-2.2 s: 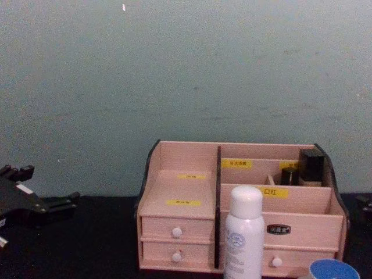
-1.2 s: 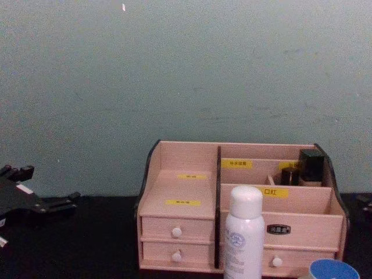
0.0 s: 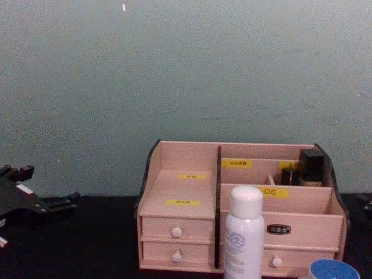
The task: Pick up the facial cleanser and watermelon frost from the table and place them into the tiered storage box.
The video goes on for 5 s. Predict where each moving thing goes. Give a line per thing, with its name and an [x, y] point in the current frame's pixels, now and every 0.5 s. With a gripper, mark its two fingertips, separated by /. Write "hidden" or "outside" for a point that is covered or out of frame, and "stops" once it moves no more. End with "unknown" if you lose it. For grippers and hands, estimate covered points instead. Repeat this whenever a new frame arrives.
white spray bottle: [244, 246] [244, 246] [244, 246] [244, 246] [244, 246] [244, 246] [244, 246] [244, 246] [244, 246] [245, 246] [247, 235]
robot's right gripper: [363, 200]/outside [371, 185]/outside [339, 205]/outside [294, 250]/[324, 210] [263, 256]/[294, 220] [237, 252]/[270, 220] [225, 249]/[259, 219] [223, 251]/[256, 222] [225, 248]/[255, 223] [230, 243]/[250, 226] [230, 243]/[250, 226]

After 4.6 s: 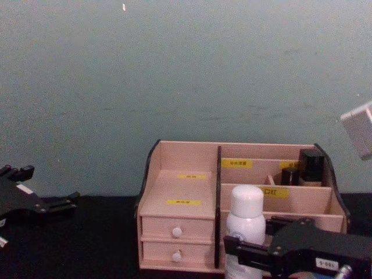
white spray bottle: [245, 246] [247, 232] [251, 206] [257, 127] [260, 124] [260, 135] [259, 148] [257, 163] [256, 164] stops
robot's right gripper: [230, 243]/[250, 226] [230, 243]/[250, 226] [236, 200]/[256, 187] [244, 120]/[266, 113] [247, 118]/[269, 112] [248, 126]/[269, 119] [246, 144]/[267, 136] [244, 163]/[265, 154] [245, 164]/[265, 156] [243, 166]/[268, 155] [239, 168]/[273, 153]

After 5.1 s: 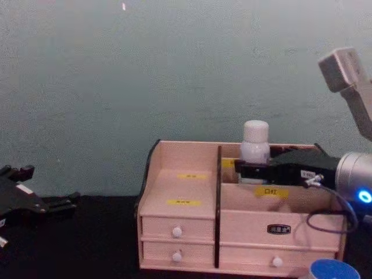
robot's right gripper: [239, 166]/[273, 152] [253, 148]/[289, 132] [294, 168]/[327, 144] [325, 231]/[354, 199] [327, 273]/[355, 239] outside/[353, 251] outside/[351, 260] outside/[349, 264] outside/[348, 266] stops

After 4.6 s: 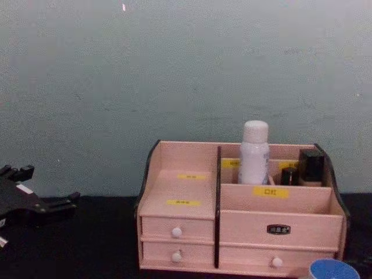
clear jar with blue lid: [328, 278] [328, 278] [327, 278] [327, 278] [327, 278] [320, 274] [305, 260] [267, 226] [226, 189] [201, 171] [190, 165]
robot's right gripper: outside/[347, 268] outside/[347, 268] outside/[345, 269] outside/[342, 270] outside/[342, 271] outside/[340, 268] [306, 270]/[324, 247] [260, 225]/[278, 203] [214, 178]/[236, 160] [187, 160]/[210, 147] [175, 159]/[200, 148]

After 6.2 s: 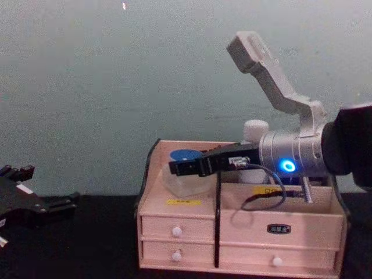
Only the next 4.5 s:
robot's right gripper: [175, 168]/[199, 157] [170, 170]/[204, 155] [177, 148]/[212, 133] [217, 166]/[248, 145] [320, 169]/[356, 148] outside outside stops

